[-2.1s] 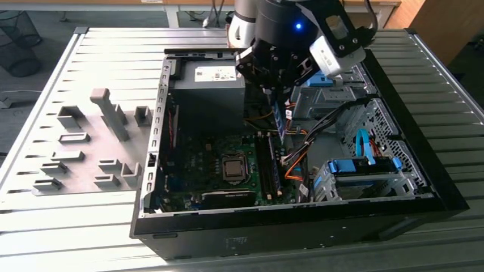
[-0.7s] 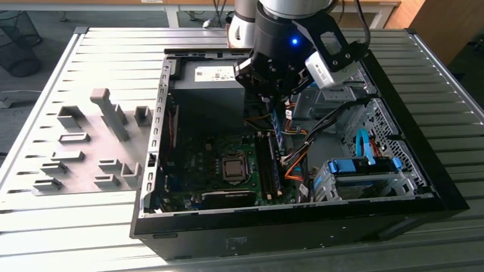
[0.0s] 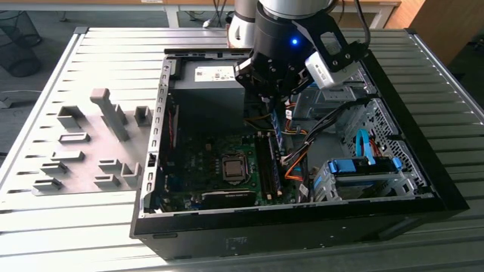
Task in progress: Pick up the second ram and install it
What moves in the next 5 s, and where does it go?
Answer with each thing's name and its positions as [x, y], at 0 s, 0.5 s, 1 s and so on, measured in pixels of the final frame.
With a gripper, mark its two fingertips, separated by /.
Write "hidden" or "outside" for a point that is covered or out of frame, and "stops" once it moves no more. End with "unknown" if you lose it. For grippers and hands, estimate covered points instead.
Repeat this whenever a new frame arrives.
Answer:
blue RAM stick: [277, 127] [273, 126] [270, 127] [270, 128] [269, 129] [268, 133] [268, 138] [268, 142] [268, 144] stops
gripper: [273, 114]/[270, 114] [272, 114]/[269, 114] [266, 114]/[264, 114] [266, 115]/[264, 115] [265, 118]/[263, 118] [265, 121]/[263, 121] [266, 126]/[263, 126] [265, 129]/[263, 129] [264, 132]/[262, 132] [264, 135]/[262, 135] [264, 136]/[262, 136]

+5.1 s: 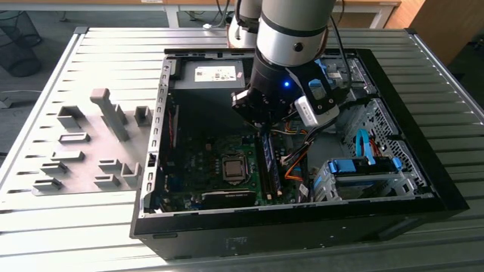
blue RAM stick: [268, 148] [268, 148] [267, 149] [267, 150] [266, 151] [265, 153] [265, 153] [265, 153] [266, 155] stops
gripper: [264, 136]/[262, 136] [264, 136]/[262, 136] [264, 136]/[262, 136] [263, 139]/[262, 139] [263, 141]/[261, 141] [263, 142]/[261, 142] [263, 142]/[261, 142] [263, 142]/[261, 142] [263, 146]/[261, 146] [264, 148]/[262, 148] [264, 150]/[263, 150]

